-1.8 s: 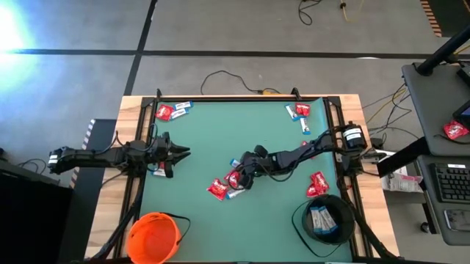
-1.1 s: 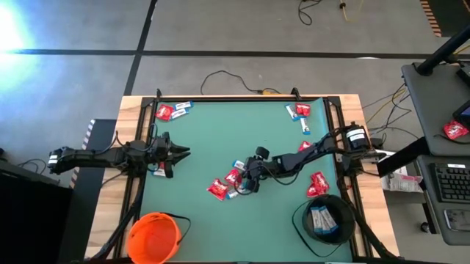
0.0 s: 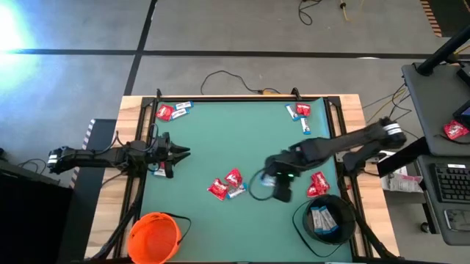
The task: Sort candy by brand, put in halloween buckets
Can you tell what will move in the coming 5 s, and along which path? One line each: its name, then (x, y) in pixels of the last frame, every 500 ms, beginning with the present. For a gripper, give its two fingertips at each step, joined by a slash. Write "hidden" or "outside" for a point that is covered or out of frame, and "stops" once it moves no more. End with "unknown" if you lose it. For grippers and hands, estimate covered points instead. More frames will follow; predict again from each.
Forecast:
blue and white candy bar: (270, 181) (321, 217) hidden (325, 230) stops
robot's right gripper: (276, 187)/(277, 183) (335, 213)/(335, 212) (330, 228)/(332, 225) (299, 208)/(303, 198) (259, 201)/(258, 190) (244, 198)/(242, 188) (238, 195)/(236, 186) (241, 199)/(238, 190) (243, 198)/(240, 189) (245, 198)/(239, 190) (249, 201)/(243, 195)

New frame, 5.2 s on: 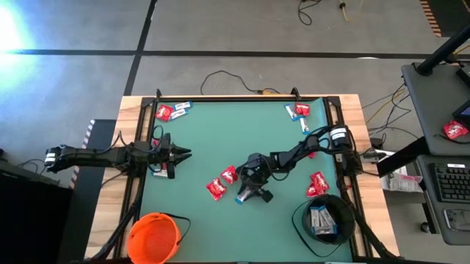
blue and white candy bar: (244, 195) (243, 196) (243, 196) (243, 196) (263, 198) (321, 209) (323, 220) (324, 224) stops
robot's right gripper: (251, 202)/(246, 198) (251, 202)/(247, 198) (250, 202)/(246, 198) (245, 198)/(242, 195) (263, 203)/(260, 198) (321, 213)/(320, 208) (324, 220)/(326, 213) (305, 212)/(311, 202) (288, 138)/(298, 139) (287, 120)/(296, 124) (294, 112)/(302, 117)

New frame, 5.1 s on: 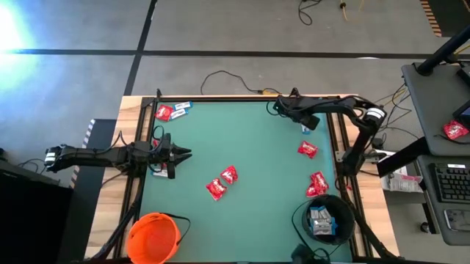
robot's right gripper: (294, 112)/(302, 116) (291, 116)/(299, 120) (270, 135)/(279, 138) (251, 146)/(258, 141) (248, 149)/(254, 143) (253, 148)/(258, 141) (254, 153)/(257, 148) (253, 148)/(255, 145) (260, 145)/(261, 141) (286, 195)/(288, 191) (328, 220)/(331, 216)

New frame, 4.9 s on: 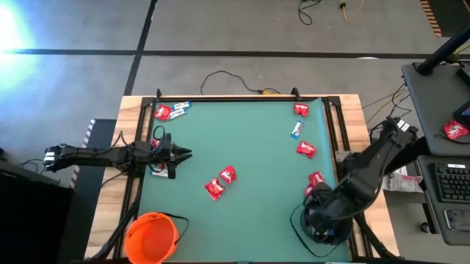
blue and white candy bar: (297, 130) (297, 130) (297, 130) hidden hidden hidden hidden hidden (264, 156) stops
robot's right gripper: (326, 219)/(329, 216) (327, 214)/(333, 211) (308, 215)/(318, 213) (293, 155)/(301, 156) (293, 123)/(304, 129) (289, 123)/(298, 127) (288, 128)/(294, 130) (274, 141)/(278, 142) (259, 157)/(265, 155) stops

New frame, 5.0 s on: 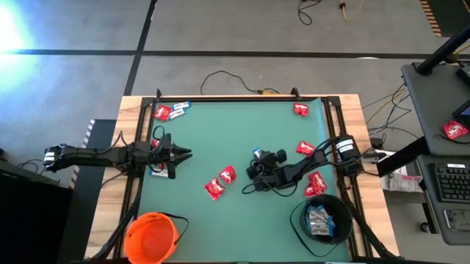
blue and white candy bar: (261, 157) (261, 161) hidden (318, 206) hidden (325, 215) stops
robot's left gripper: (192, 152)/(192, 155) (192, 152)/(192, 155) (192, 152)/(192, 155) (192, 152)/(192, 155) (192, 152)/(192, 155) (192, 152)/(192, 155) (192, 145)/(193, 147) (181, 129)/(185, 131) (178, 121)/(183, 124) (185, 116)/(189, 121) (185, 114)/(188, 119)
robot's right gripper: (259, 159)/(265, 155) (255, 161)/(259, 158) (272, 179)/(274, 176) (322, 208)/(326, 207) (327, 216)/(333, 215) (323, 224)/(333, 222) (305, 198)/(310, 197) (269, 185)/(272, 182) (246, 193)/(250, 186) (256, 194)/(263, 187) (275, 175)/(279, 165)

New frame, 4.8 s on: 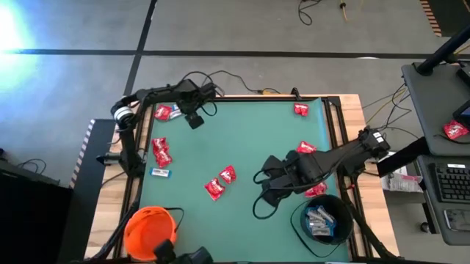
blue and white candy bar: (178, 114) hidden hidden hidden (178, 114) (179, 114) (181, 115) (190, 126) (192, 130) stops
blue and white candy bar: (183, 105) hidden hidden hidden (181, 106) (182, 105) (183, 105) (183, 105) (183, 105) hidden (192, 110)
orange bucket: (150, 233) (151, 233) (152, 233) (152, 232) (152, 232) (151, 231) (150, 228) (149, 227) (149, 226) (149, 222) (151, 219)
robot's left gripper: (183, 112)/(186, 117) (191, 119)/(194, 121) (194, 115)/(196, 114) (190, 107)/(191, 105) (191, 103)/(191, 103) (183, 107)/(183, 107) (184, 111)/(184, 111) (195, 110)/(195, 110) (186, 103)/(186, 103) (181, 103)/(181, 103) (180, 108)/(180, 108)
robot's right gripper: (271, 183)/(277, 175) (278, 157)/(280, 148) (287, 129)/(289, 122) (290, 128)/(293, 122) (286, 133)/(289, 128) (284, 136)/(286, 132) (281, 136)/(283, 133) (282, 131)/(284, 127) (290, 126)/(292, 123) (287, 112)/(288, 109) (288, 113)/(289, 110)

